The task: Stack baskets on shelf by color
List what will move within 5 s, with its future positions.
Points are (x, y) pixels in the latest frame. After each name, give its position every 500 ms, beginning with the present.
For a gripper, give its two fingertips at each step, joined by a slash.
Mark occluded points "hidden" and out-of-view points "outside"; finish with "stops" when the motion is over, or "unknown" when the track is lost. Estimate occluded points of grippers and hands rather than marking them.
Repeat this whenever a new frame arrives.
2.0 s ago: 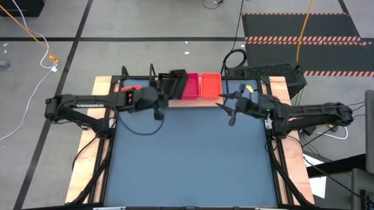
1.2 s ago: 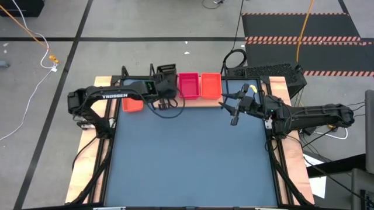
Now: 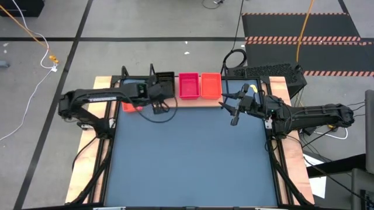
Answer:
orange basket: (132, 99) (132, 99) (132, 99) (132, 99) (132, 99) (132, 98) (125, 88) (137, 72) (167, 61) (205, 68) (212, 77)
robot's left gripper: (162, 89)/(163, 94) (142, 95)/(144, 99) (136, 98)/(138, 102) (137, 102)/(138, 106) (137, 105)/(138, 109) (136, 106)/(137, 112) (134, 104)/(135, 104) (135, 83)/(136, 83) (173, 76)/(173, 77) (210, 82)/(210, 82) (212, 90)/(212, 90)
robot's right gripper: (219, 101)/(222, 94) (220, 101)/(222, 94) (220, 100)/(222, 93) (219, 102)/(222, 95) (219, 103)/(221, 96) (219, 102)/(222, 95) (219, 102)/(222, 95) (219, 102)/(221, 95) (225, 109)/(227, 101) (231, 110)/(233, 102) (231, 111)/(232, 104)

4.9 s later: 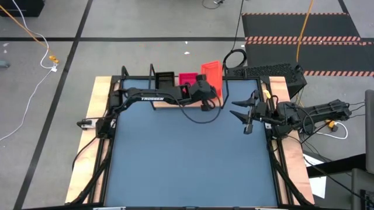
orange basket: (212, 76) (211, 80) (211, 83) stops
robot's left gripper: (213, 89)/(213, 89) (211, 90)/(211, 91) (209, 89)/(210, 94) (210, 87)/(211, 93) (190, 92)/(192, 99) (161, 102)/(162, 108) (148, 105)/(149, 111) (146, 107)/(147, 113) (147, 112)/(148, 117) (148, 117)/(148, 123) (148, 117)/(148, 123)
robot's right gripper: (231, 111)/(232, 104) (231, 111)/(232, 104) (231, 111)/(232, 104) (231, 111)/(232, 104) (230, 131)/(228, 123) (237, 133)/(235, 125) (236, 128)/(235, 121) (238, 133)/(235, 126) (236, 133)/(234, 126) (234, 126)/(234, 119) (234, 124)/(234, 117)

